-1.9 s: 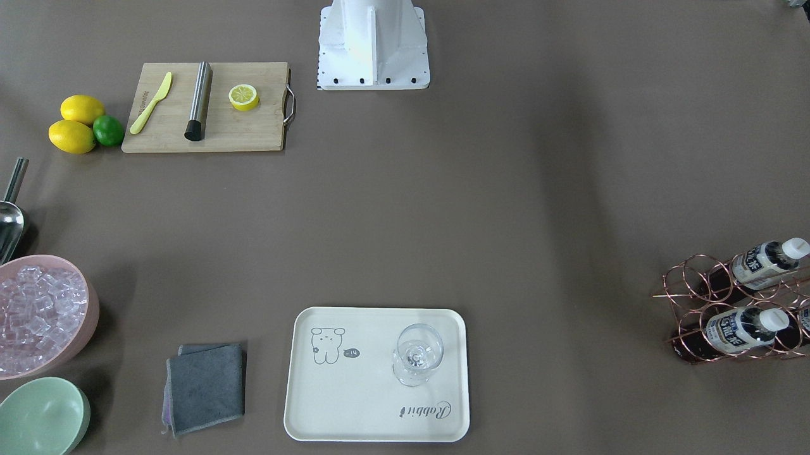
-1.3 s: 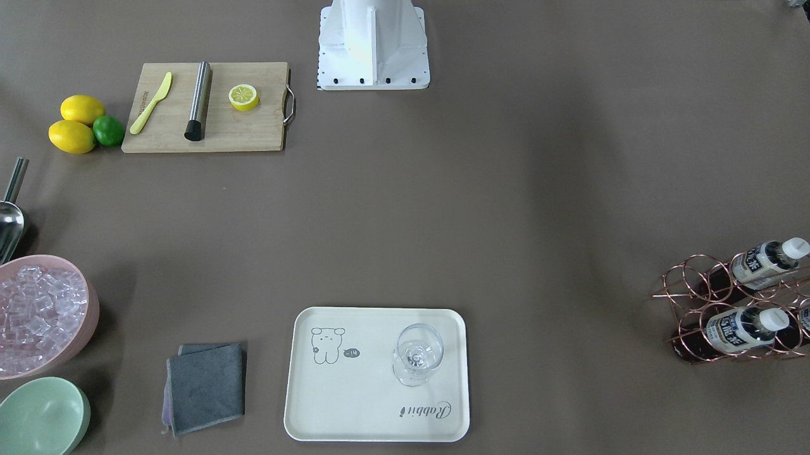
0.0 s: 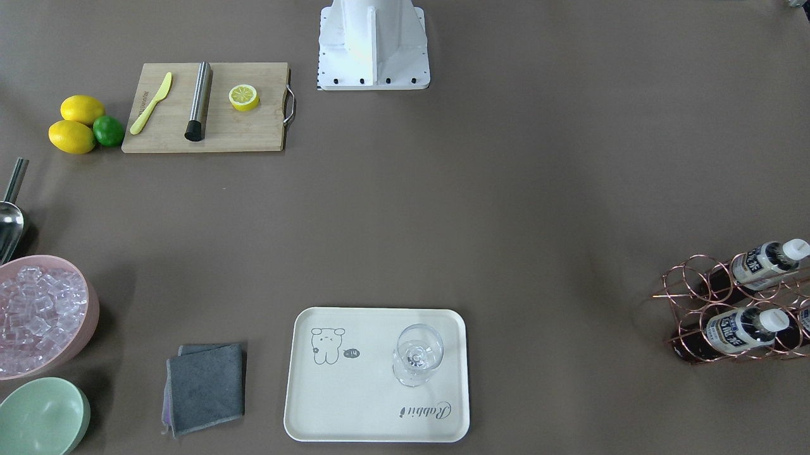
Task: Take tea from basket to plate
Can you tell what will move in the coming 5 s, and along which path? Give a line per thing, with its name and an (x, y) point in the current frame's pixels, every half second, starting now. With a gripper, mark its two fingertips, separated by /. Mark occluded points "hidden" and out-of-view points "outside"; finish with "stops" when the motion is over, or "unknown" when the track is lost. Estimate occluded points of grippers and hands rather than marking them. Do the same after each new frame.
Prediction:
copper wire basket: (749, 307) (749, 307) (749, 307) (749, 307) (749, 307) (749, 307) (749, 306) (741, 286) (734, 267) (649, 234) (521, 195)
tea bottle with white cap: (730, 332) (730, 332) (730, 332) (730, 332) (730, 332) (730, 332) (730, 331) (721, 316) (713, 300) (619, 266) (480, 221)
tea bottle with white cap: (752, 270) (752, 270) (752, 270) (752, 270) (752, 270) (752, 270) (751, 269) (746, 254) (741, 239) (655, 209) (525, 172)
tea bottle with white cap: (802, 324) (802, 324) (802, 324) (802, 324) (802, 324) (802, 324) (802, 322) (800, 304) (797, 286) (710, 255) (576, 218)
robot's left gripper: outside outside outside outside outside outside outside outside outside/(809, 180) (687, 162)/(679, 148) (541, 132)/(537, 120)

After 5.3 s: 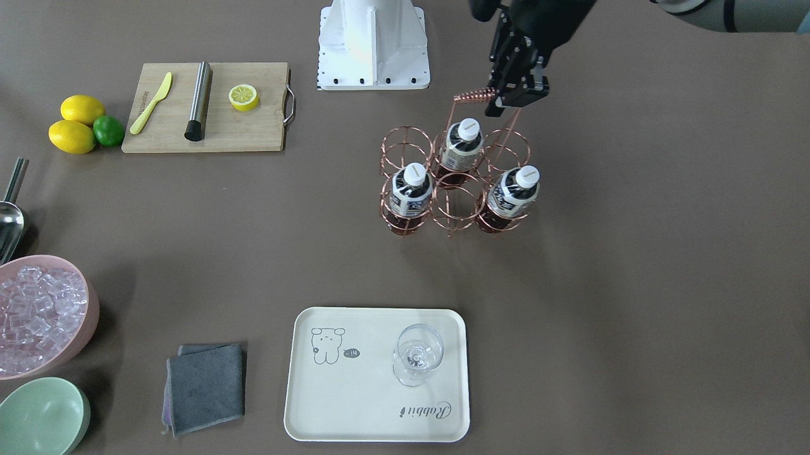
copper wire basket: (457, 174) (414, 164) (375, 155) (366, 150) (361, 146) (363, 148) (366, 150) stops
tea bottle with white cap: (409, 198) (365, 188) (324, 178) (315, 172) (313, 167) (315, 169) (318, 172) stops
tea bottle with white cap: (459, 153) (415, 143) (375, 133) (364, 129) (360, 124) (361, 126) stops
tea bottle with white cap: (509, 200) (464, 187) (423, 175) (411, 169) (406, 164) (408, 166) (410, 167) stops
robot's left gripper: (478, 119)/(475, 108) (391, 97)/(389, 86) (366, 92)/(365, 81) (362, 90)/(361, 79) (361, 89)/(360, 78) (363, 91)/(362, 81) stops
robot's right gripper: outside outside outside outside (77, 231)/(21, 265) (198, 215)/(141, 248) (243, 167)/(187, 200) (298, 148)/(247, 177) (319, 125)/(269, 151) (329, 128)/(281, 153) (330, 140)/(286, 162)

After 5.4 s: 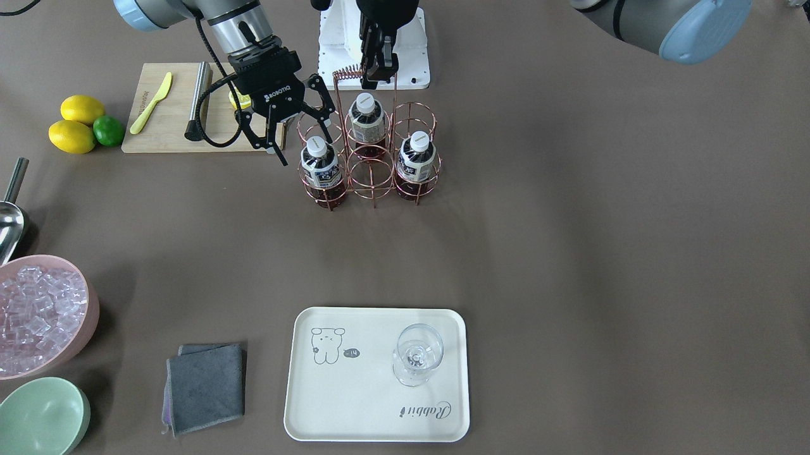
copper wire basket: (370, 150) (370, 150) (370, 150) (370, 150) (370, 150) (370, 150) (370, 150) (370, 150) (370, 150) (399, 162) (443, 180)
tea bottle with white cap: (323, 169) (322, 164) (321, 159) (314, 153) (294, 146) (277, 197) (263, 274) (248, 351) (283, 371) (308, 368) (316, 363)
tea bottle with white cap: (367, 125) (367, 125) (367, 125) (367, 125) (367, 125) (367, 125) (367, 125) (367, 125) (367, 125) (397, 136) (443, 154)
tea bottle with white cap: (415, 164) (415, 164) (415, 164) (415, 164) (415, 164) (415, 164) (416, 163) (416, 162) (417, 162) (451, 175) (501, 194)
robot's left gripper: (367, 95)/(365, 84) (367, 95)/(365, 84) (367, 95)/(366, 84) (367, 95)/(365, 84) (367, 95)/(365, 84) (367, 95)/(365, 84) (369, 96)/(368, 85) (374, 98)/(372, 88) (378, 102)/(376, 91) (389, 105)/(386, 94) (424, 118)/(420, 106)
robot's right gripper: (333, 143)/(292, 164) (334, 145)/(297, 164) (329, 150)/(312, 159) (329, 131)/(311, 141) (300, 122)/(280, 133) (239, 148)/(214, 160) (198, 252)/(172, 262) (222, 347)/(196, 356) (278, 376)/(252, 384) (324, 359)/(300, 365) (333, 353)/(310, 359)

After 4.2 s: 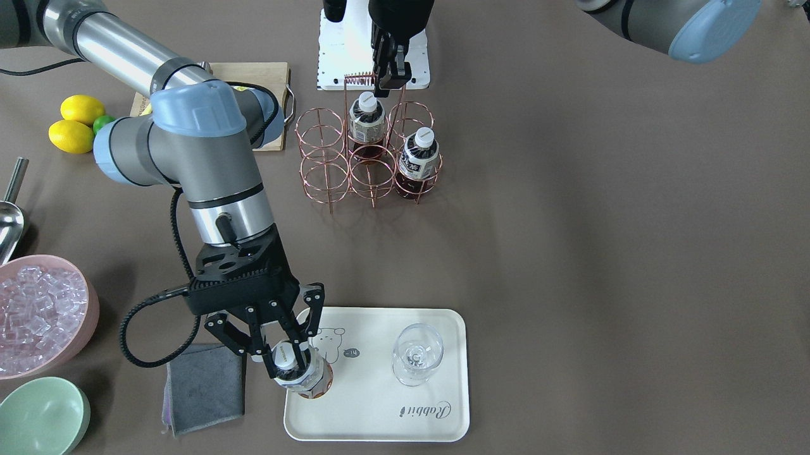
copper wire basket: (370, 150) (414, 168) (459, 186) (506, 204) (608, 228) (669, 261) (713, 299) (757, 336) (756, 334) (755, 332) (752, 323)
tea bottle with white cap: (302, 370) (311, 366) (319, 362) (327, 358) stops
tea bottle with white cap: (367, 125) (413, 143) (459, 160) (508, 178) (609, 201) (673, 234) (721, 271) (768, 308) (768, 304) (767, 300) (765, 291)
tea bottle with white cap: (418, 162) (469, 181) (519, 201) (572, 221) (674, 244) (731, 280) (768, 322) (806, 364) (807, 362) (807, 360) (806, 351)
robot's left gripper: (379, 102)/(377, 92) (398, 109)/(395, 98) (447, 125)/(442, 113) (585, 153)/(577, 140) (722, 186)/(711, 174) outside outside outside outside outside outside
robot's right gripper: (302, 369)/(277, 376) (327, 357)/(304, 363) (334, 352)/(311, 358) (351, 339)/(292, 355) (347, 326)/(280, 343) (244, 239)/(167, 249) (88, 194)/(7, 197) outside outside outside outside

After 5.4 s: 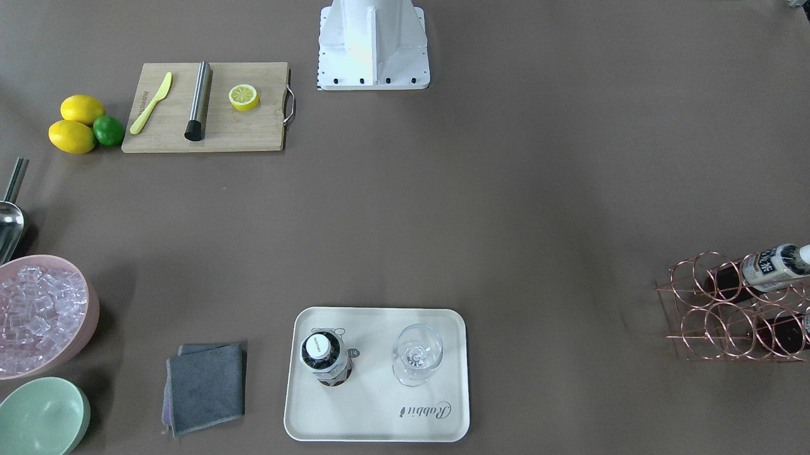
tea bottle with white cap: (759, 274) (759, 276) (760, 279) (762, 286) (763, 295) stops
tea bottle with white cap: (804, 331) (804, 333) (804, 337) (805, 346) stops
robot's left gripper: outside outside outside outside outside outside outside outside outside/(804, 131) stops

